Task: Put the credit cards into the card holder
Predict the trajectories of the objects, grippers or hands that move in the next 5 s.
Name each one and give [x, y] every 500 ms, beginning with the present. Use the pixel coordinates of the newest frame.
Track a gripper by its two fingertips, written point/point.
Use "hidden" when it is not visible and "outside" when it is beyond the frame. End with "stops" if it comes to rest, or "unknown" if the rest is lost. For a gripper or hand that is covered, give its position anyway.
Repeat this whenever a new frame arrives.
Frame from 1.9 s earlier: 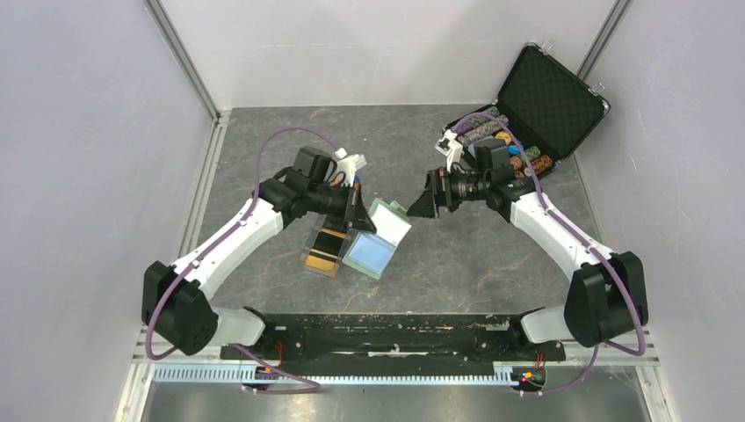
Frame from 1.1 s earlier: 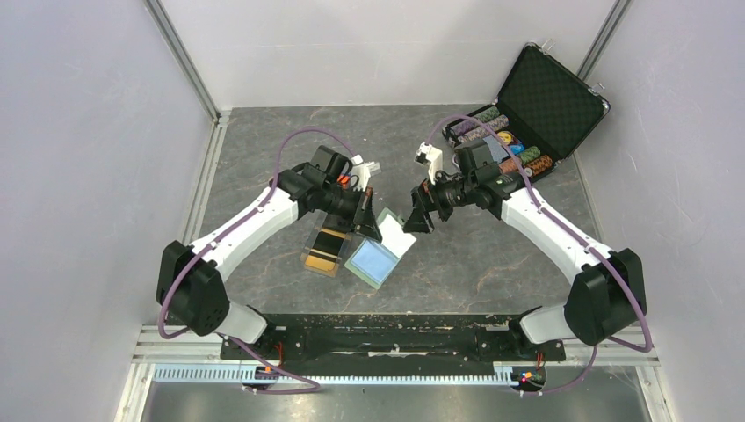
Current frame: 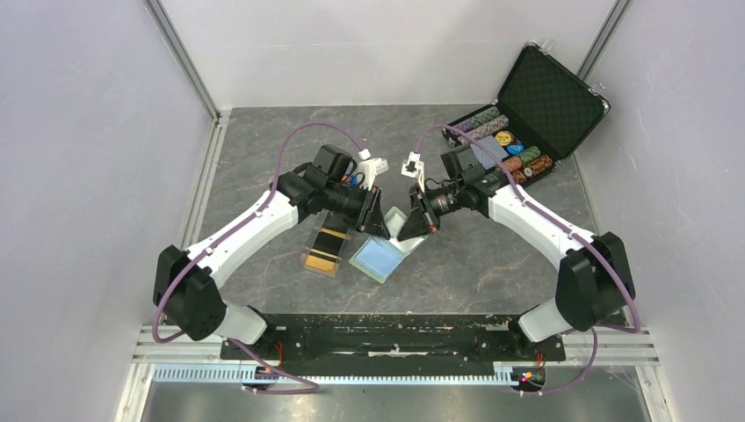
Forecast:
green card holder with clear sleeves: [388, 245] [394, 232] [405, 223] [418, 229] [427, 240] stops
robot's left gripper: [386, 234]/[389, 236] [368, 210]/[391, 218] [356, 209]/[380, 211] [353, 213]/[377, 214] [353, 217]/[377, 217] [352, 219]/[376, 218] [351, 222]/[375, 221] [346, 220]/[372, 217] [335, 222]/[356, 215] [328, 230]/[349, 223] [325, 235]/[344, 228]
robot's right gripper: [398, 237]/[398, 237] [397, 229]/[398, 228] [415, 215]/[415, 215] [426, 226]/[427, 226] [431, 234]/[453, 236] [427, 219]/[449, 215] [408, 222]/[428, 217] [406, 227]/[427, 222] [383, 199]/[402, 195] [346, 194]/[360, 190] [346, 209]/[348, 208]

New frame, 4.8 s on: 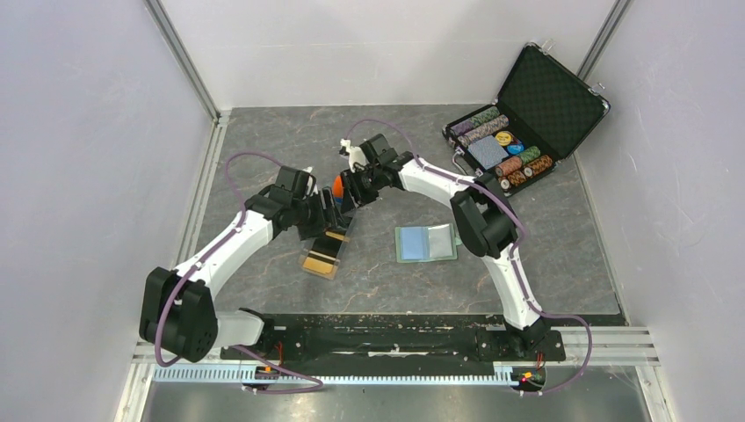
clear tray of black and gold cards: [328, 246] [333, 230] [340, 231] [332, 229] [324, 228] [325, 235] [330, 246] [329, 245] [332, 244] [324, 251] [321, 250]
black credit card: hidden [348, 217] [355, 220] [349, 218] hidden hidden hidden [339, 227] [346, 228] [342, 239] [341, 240]
orange and blue toy car: [343, 189] [351, 169] [362, 149] stops
robot's left gripper: [326, 234]/[345, 227] [325, 239]/[341, 234] [327, 246]/[341, 243] [326, 240]/[340, 239] [335, 226]/[340, 226] [340, 238]/[340, 238] [335, 235]/[355, 240] [328, 226]/[349, 225] [329, 237]/[336, 236] [334, 240]/[334, 240] [344, 230]/[348, 230]
robot's right gripper: [343, 211]/[349, 208] [360, 207]/[361, 207] [366, 222]/[372, 220] [357, 221]/[368, 222] [347, 222]/[358, 221] [363, 202]/[380, 199] [348, 212]/[366, 206] [345, 214]/[350, 210] [359, 221]/[365, 218] [348, 243]/[361, 242] [348, 237]/[362, 239]

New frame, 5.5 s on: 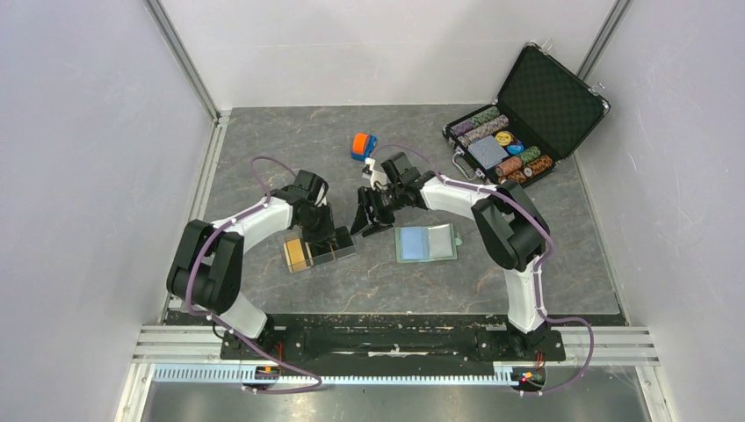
robot's left gripper: [330, 246]/[337, 244] [332, 241]/[340, 239] [337, 239]/[337, 239] [337, 242]/[337, 242] [337, 242]/[337, 242] [339, 241]/[340, 241] [342, 239]/[344, 239] [354, 240]/[354, 240] [344, 240]/[351, 239] [333, 246]/[343, 245] [340, 246]/[340, 246]

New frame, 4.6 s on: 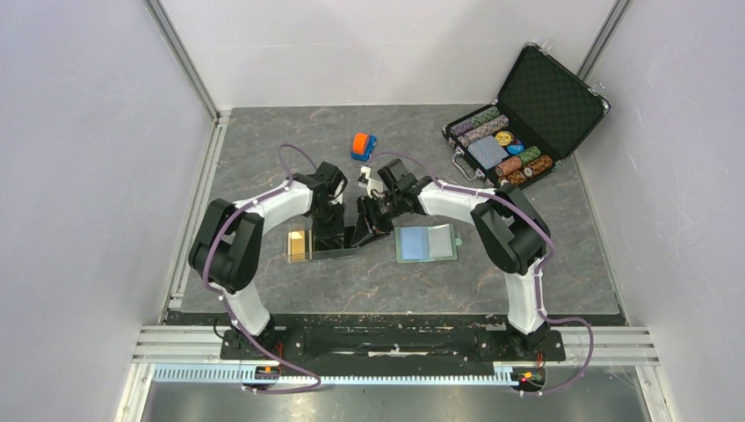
black credit card: [345, 238] [345, 237] [345, 237] [346, 237] [346, 237] [346, 237] [348, 207] [366, 201] [377, 199] [388, 209] [428, 229]
robot's left gripper: [334, 247]/[342, 246] [340, 246]/[340, 246] [340, 245]/[340, 245] [346, 237]/[346, 237] [353, 234]/[356, 233] [354, 240]/[354, 240] [348, 210]/[348, 210] [376, 204]/[376, 204] [379, 203]/[379, 203] [370, 211]/[378, 207] [388, 234]/[399, 235]
robot's right gripper: [352, 244]/[359, 244] [353, 244]/[359, 244] [353, 244]/[360, 245] [353, 244]/[360, 244] [354, 244]/[360, 244] [355, 244]/[362, 244] [371, 207]/[388, 208] [387, 199]/[388, 203] [383, 199]/[383, 200] [384, 198]/[384, 198] [434, 231]/[434, 231]

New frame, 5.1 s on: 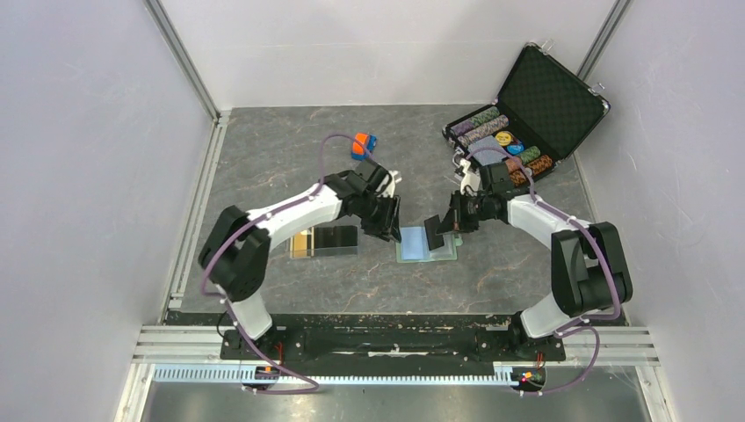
black credit card: [433, 232] [435, 239] [433, 240] [429, 240] [426, 241] [424, 241] [419, 241] [412, 236] [423, 226] [429, 233] [428, 238]
robot's left gripper: [390, 239]/[399, 239] [391, 249]/[393, 250] [389, 256]/[389, 256] stops
robot's right gripper: [437, 232]/[437, 232] [440, 238]/[440, 238] [436, 239]/[436, 239] [433, 237]/[433, 237] [431, 242]/[431, 242] [427, 242]/[427, 242] [423, 241]/[423, 241] [415, 240]/[415, 240] [427, 222]/[427, 222] [434, 234]/[434, 234] [432, 239]/[432, 239]

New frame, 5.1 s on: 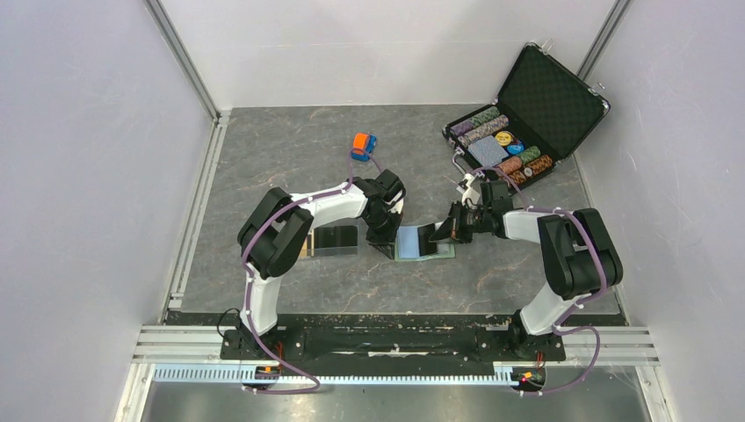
black credit card: [427, 239] [422, 239] [415, 240] stops
robot's left gripper: [393, 257]/[393, 257] [393, 258]/[393, 258] [392, 258]/[392, 258] [391, 260]/[391, 260] [391, 260]/[391, 260] [378, 235]/[395, 239] [351, 215]/[369, 212] [326, 228]/[343, 223] [327, 235]/[340, 232] [331, 239]/[341, 237] [345, 240]/[345, 240]
robot's right gripper: [431, 239]/[431, 239] [426, 238]/[426, 238] [419, 241]/[419, 241] [407, 241]/[412, 243] [399, 239]/[412, 243] [399, 238]/[420, 242] [404, 239]/[427, 239] [404, 241]/[427, 242] [402, 237]/[426, 236] [366, 227]/[385, 226] [359, 240]/[365, 241]

